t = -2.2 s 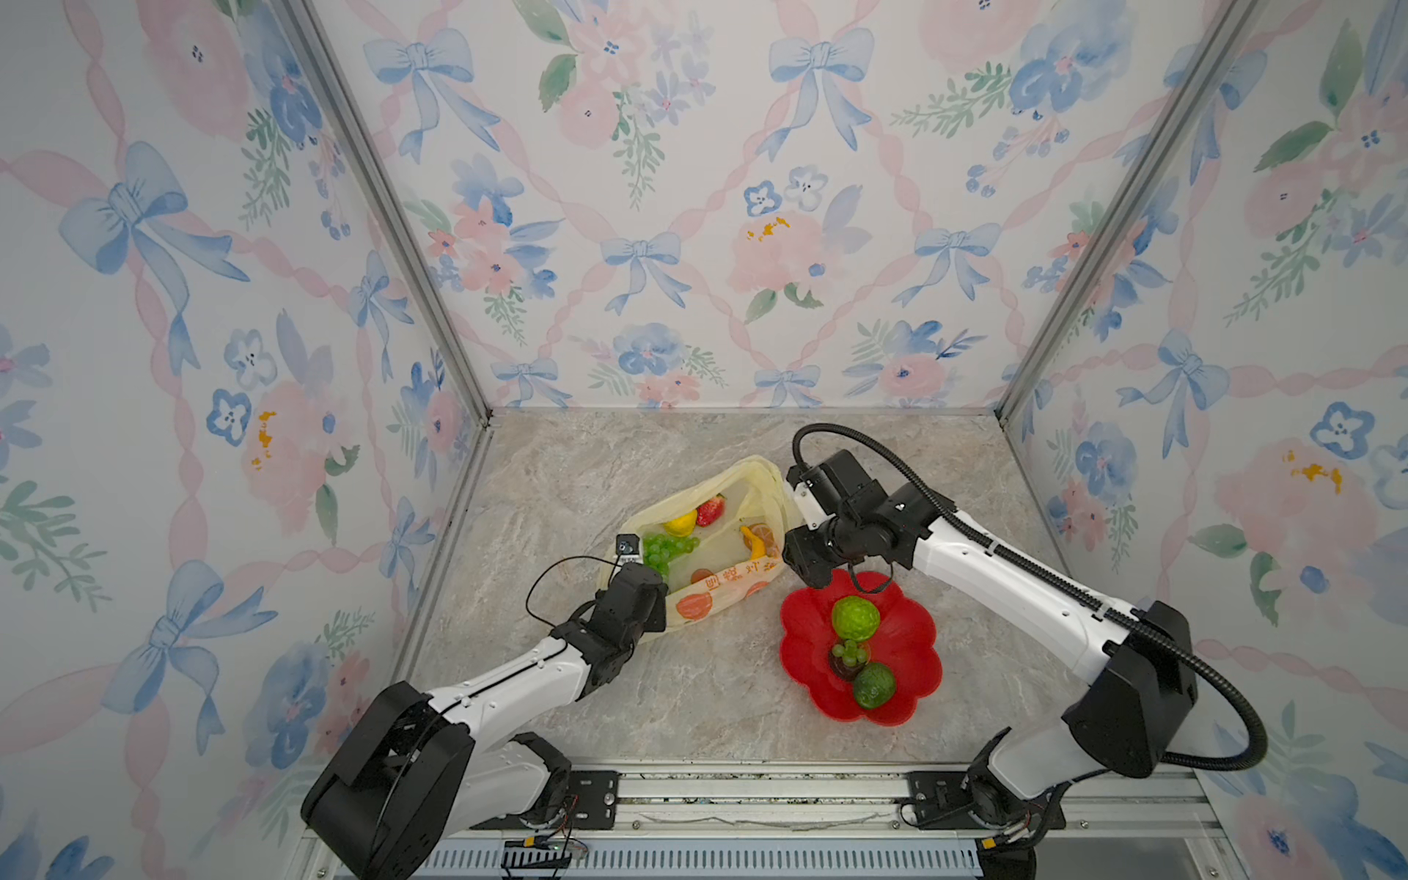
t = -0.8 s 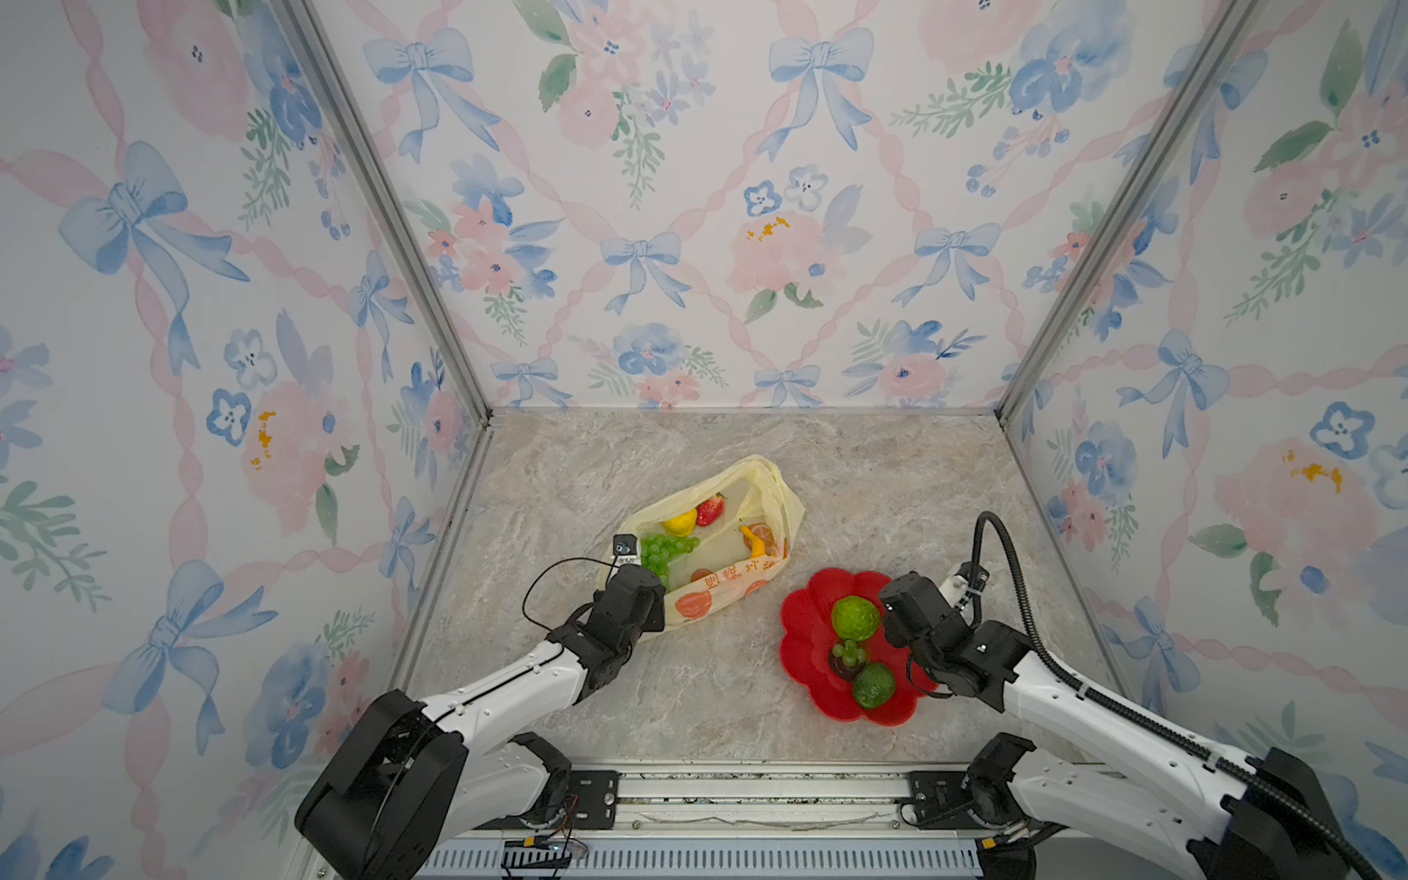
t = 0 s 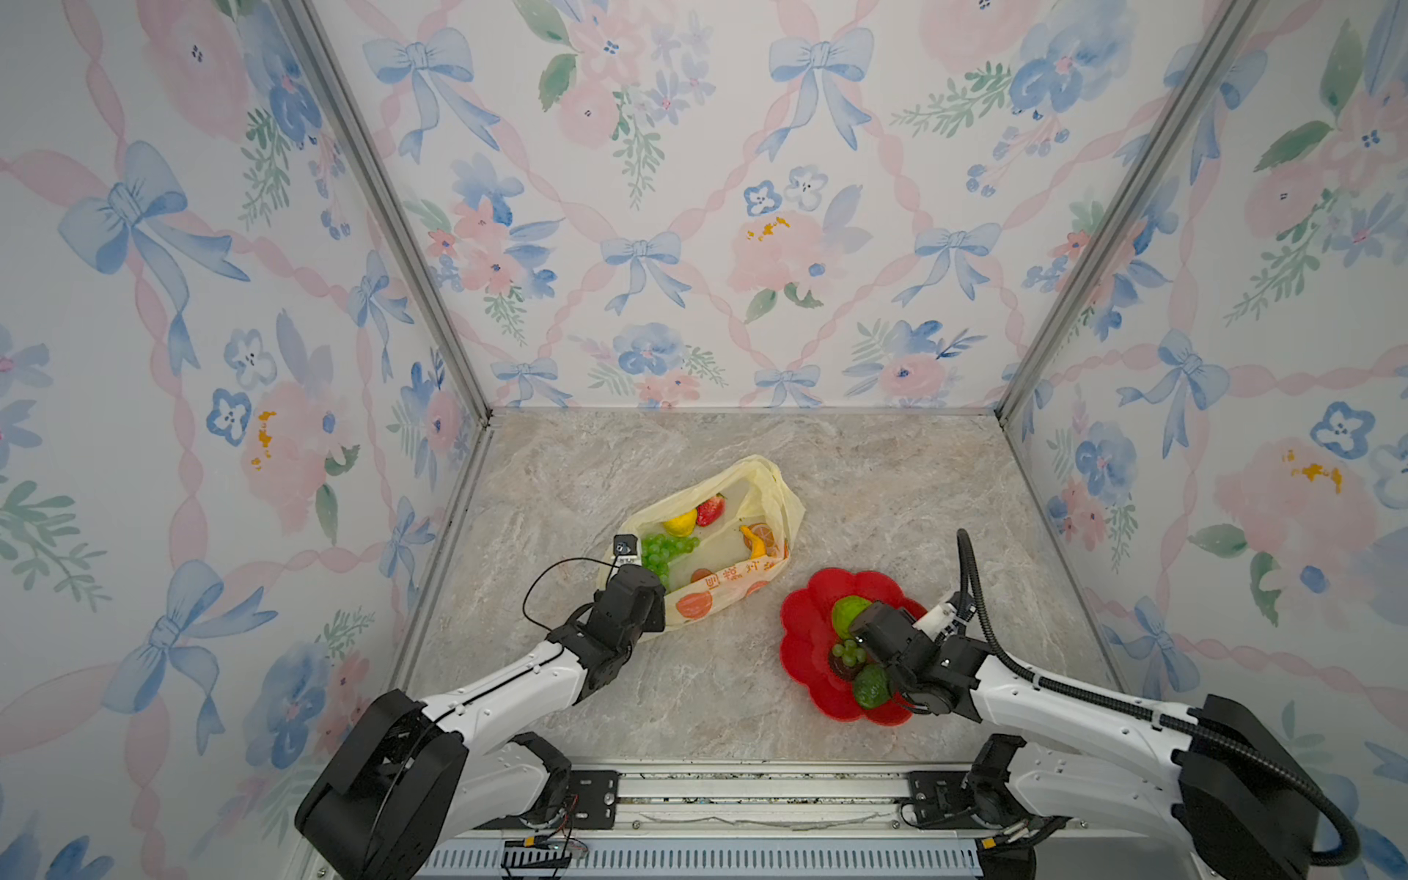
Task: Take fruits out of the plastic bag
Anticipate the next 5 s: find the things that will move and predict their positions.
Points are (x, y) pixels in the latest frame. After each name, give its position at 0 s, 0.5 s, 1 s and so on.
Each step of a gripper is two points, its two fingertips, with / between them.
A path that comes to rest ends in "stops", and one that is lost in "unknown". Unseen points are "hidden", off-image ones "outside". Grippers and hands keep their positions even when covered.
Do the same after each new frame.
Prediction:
robot's left gripper: (643, 582)/(643, 582) (643, 581)/(643, 581) (645, 581)/(645, 581) (648, 586)/(648, 586) (639, 592)/(639, 592) (630, 593)/(631, 593) (627, 601)/(627, 601) stops
robot's right gripper: (889, 618)/(910, 640) (886, 616)/(912, 644) (897, 609)/(924, 637) (831, 558)/(867, 570) (719, 549)/(749, 547) (709, 534)/(734, 535) (702, 526)/(725, 528) (655, 519)/(675, 516) (653, 525)/(680, 519) (677, 529)/(709, 523) (676, 533)/(715, 526)

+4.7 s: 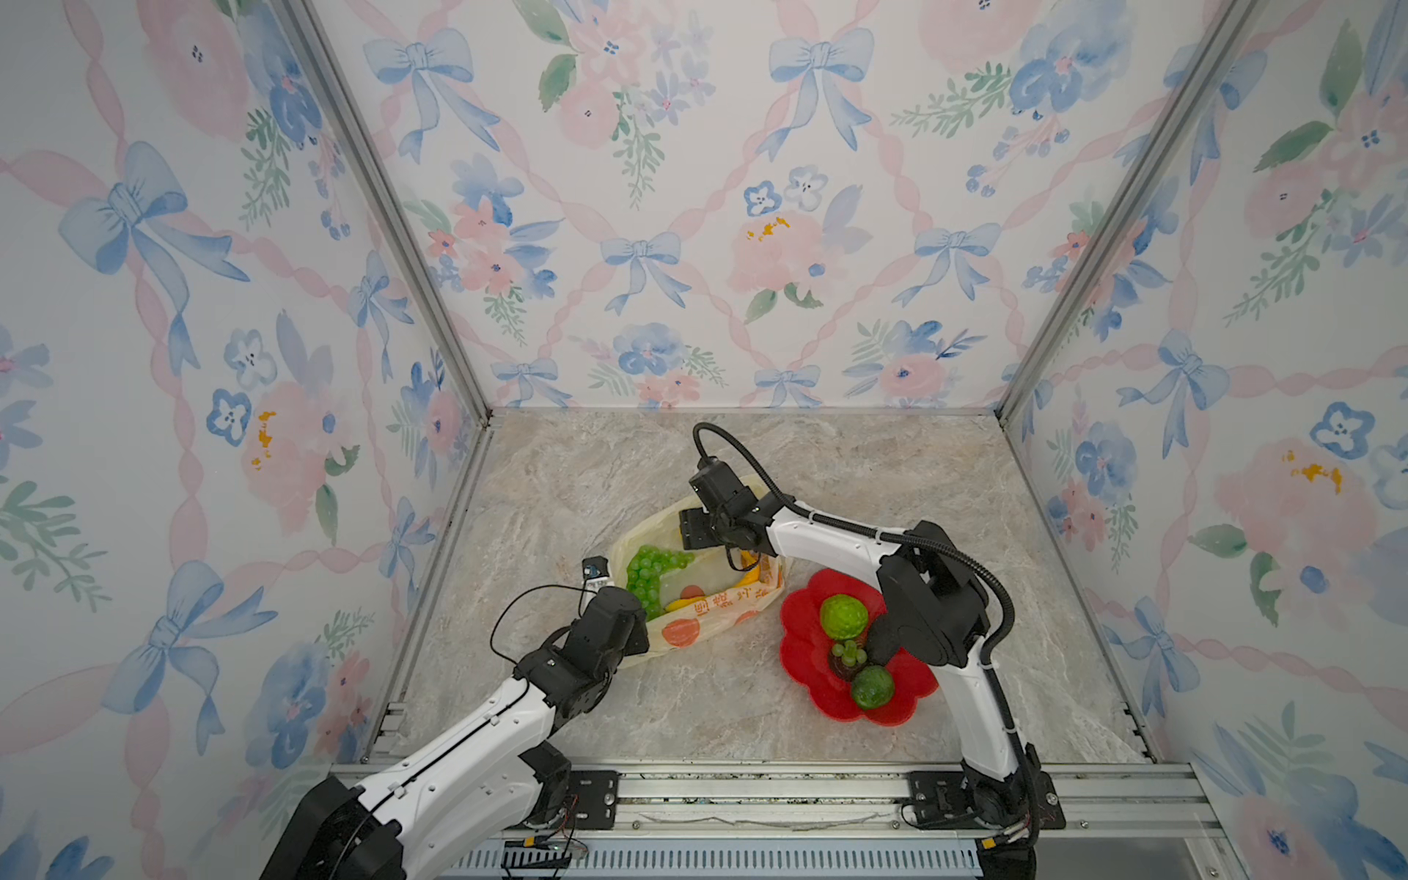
yellow lemon: hidden hidden hidden hidden (702, 537) (704, 534) (711, 539) (728, 541) (781, 575) (812, 598) hidden
robot's right gripper: (679, 529)/(714, 523) (676, 542)/(716, 534) (686, 539)/(714, 533) (689, 544)/(715, 540) (689, 536)/(715, 532) (692, 538)/(718, 535) (697, 543)/(723, 542) (716, 543)/(743, 539) (772, 572)/(801, 567) (801, 615)/(831, 609) (798, 642)/(827, 632)

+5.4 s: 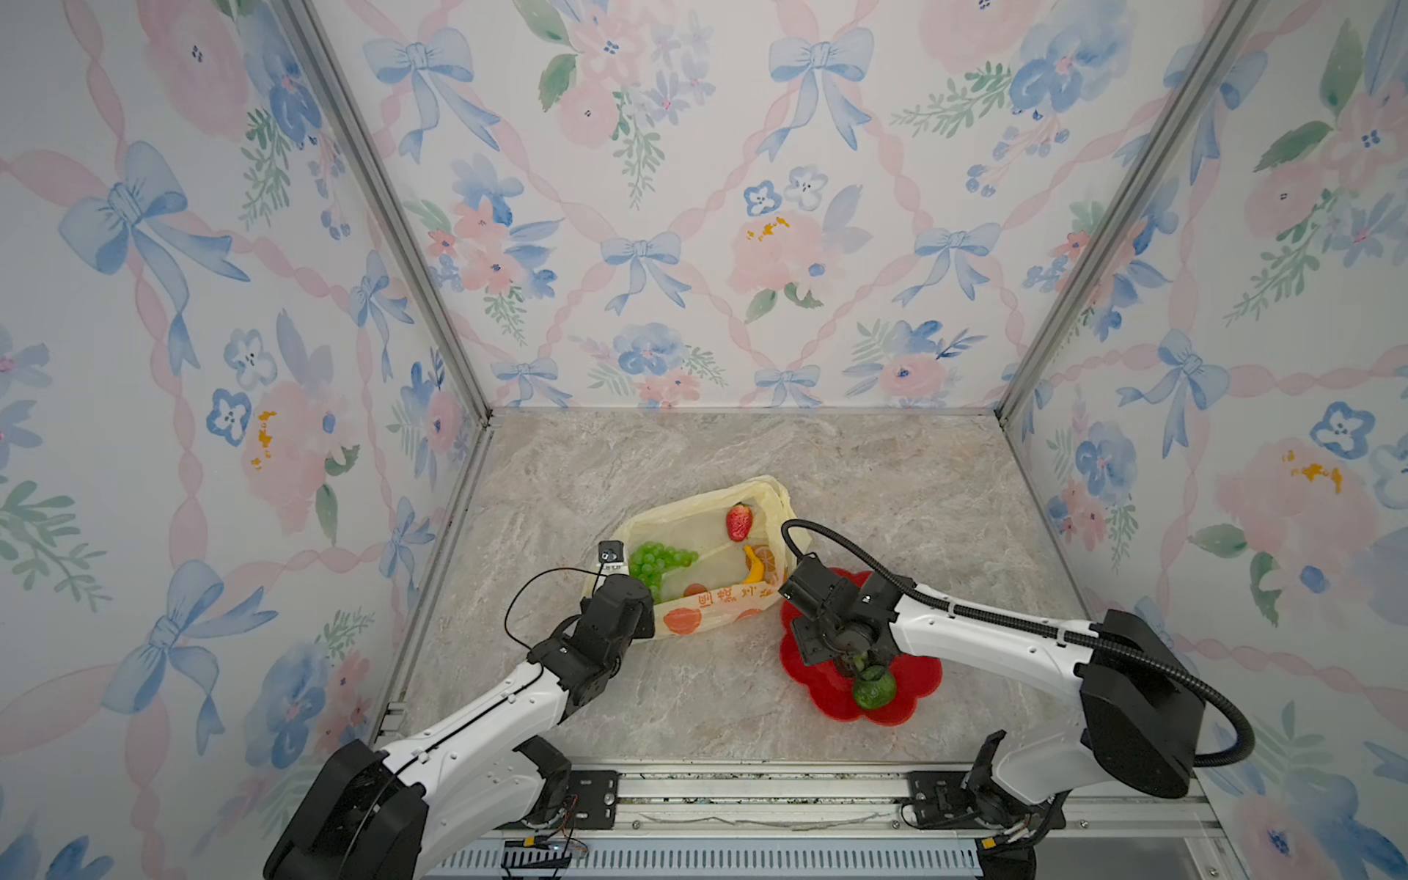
robot's left gripper: (631, 585)/(631, 585) (631, 585)/(631, 585) (633, 586)/(633, 586) (642, 592)/(642, 592) (649, 599)/(650, 599) (635, 611)/(635, 611) stops
robot's right gripper: (802, 643)/(836, 631) (802, 643)/(845, 627) (801, 634)/(849, 617) (791, 618)/(831, 604) (741, 579)/(773, 568) (728, 568)/(757, 560) (724, 532)/(751, 528) (719, 520)/(751, 515) (715, 519)/(746, 514) (715, 518)/(740, 514) (713, 522)/(735, 518)

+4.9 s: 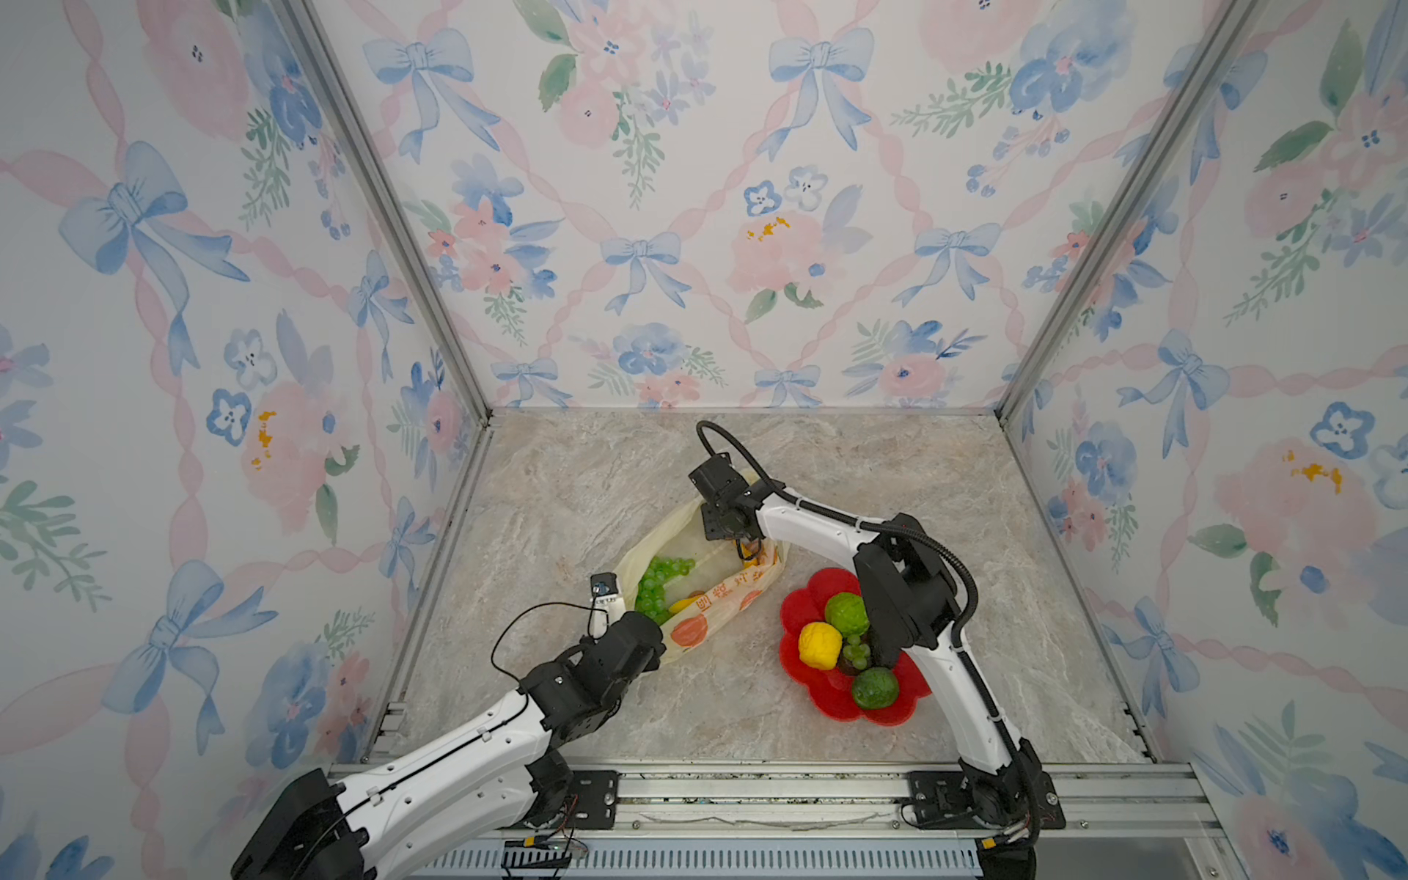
robot's right gripper: (713, 521)/(735, 517) (711, 533)/(733, 528) (712, 540)/(735, 534) (717, 554)/(740, 547) (747, 582)/(771, 572) (788, 619)/(812, 606) (814, 665)/(837, 650) (820, 682)/(842, 667) (816, 686)/(842, 668) (813, 685)/(848, 663) (791, 640)/(826, 623)

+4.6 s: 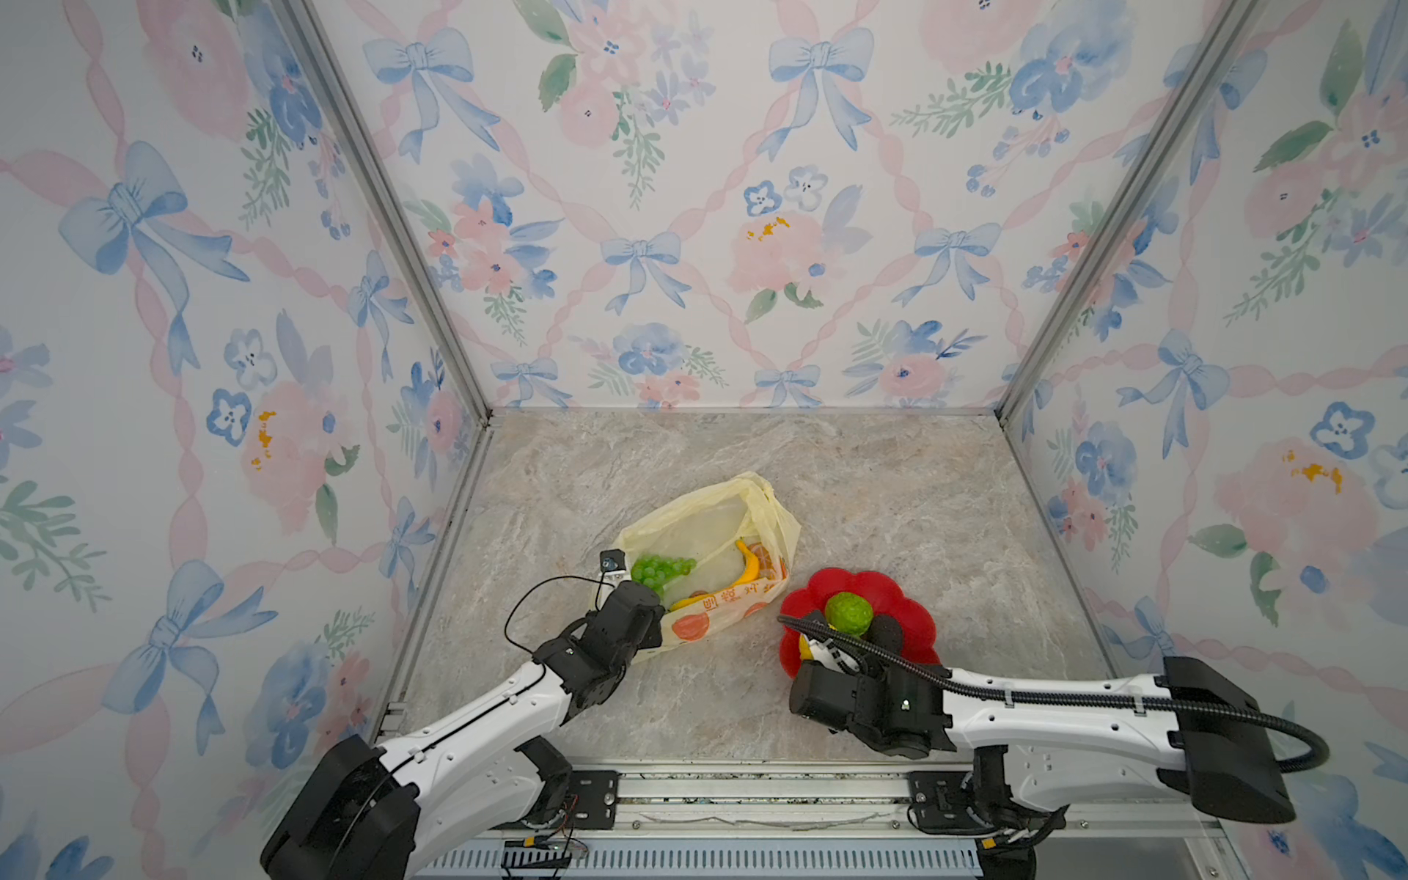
yellow banana: (728, 583) (728, 583) (725, 583) (723, 583) (722, 583) hidden hidden hidden (722, 582) (736, 593) (776, 613)
robot's right gripper: (812, 681)/(846, 659) (779, 626)/(813, 612) (721, 596)/(753, 588) (711, 608)/(739, 601) (710, 575)/(739, 567) (730, 550)/(759, 543) (740, 561)/(762, 555) (734, 557)/(745, 554) (728, 549)/(739, 545) (725, 536)/(736, 533) (742, 541)/(754, 537)

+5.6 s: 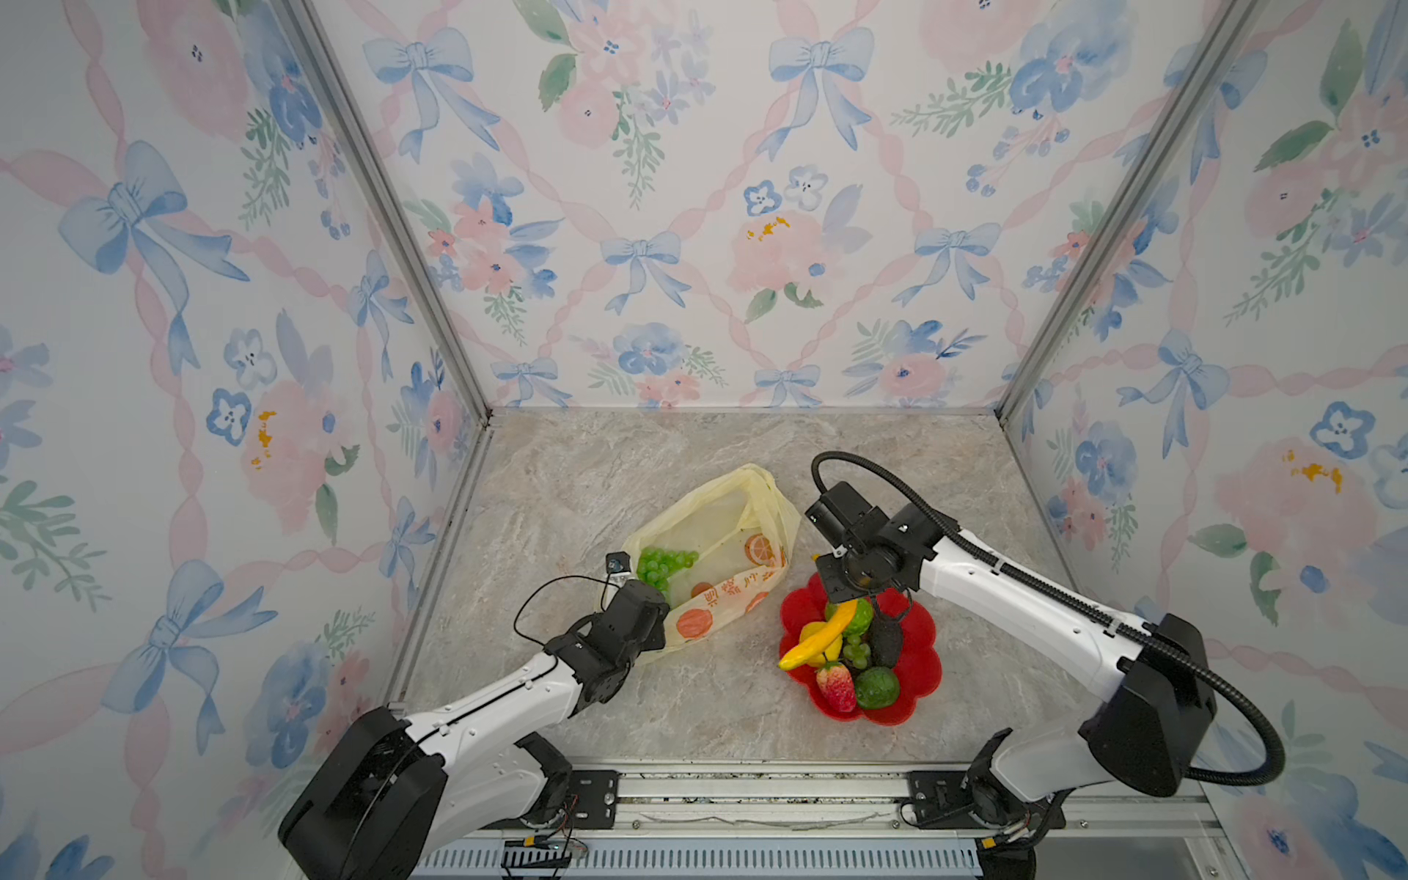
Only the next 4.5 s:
yellow banana: (821, 636) (868, 675) (884, 689) stops
robot's right gripper: (836, 581)/(848, 578) (898, 632)/(912, 630) (916, 644)/(930, 643) (924, 650)/(938, 649) (922, 648)/(935, 647) (910, 642)/(938, 640) (900, 633)/(924, 633) (805, 570)/(835, 566) (684, 598)/(709, 591) (695, 601)/(718, 596)

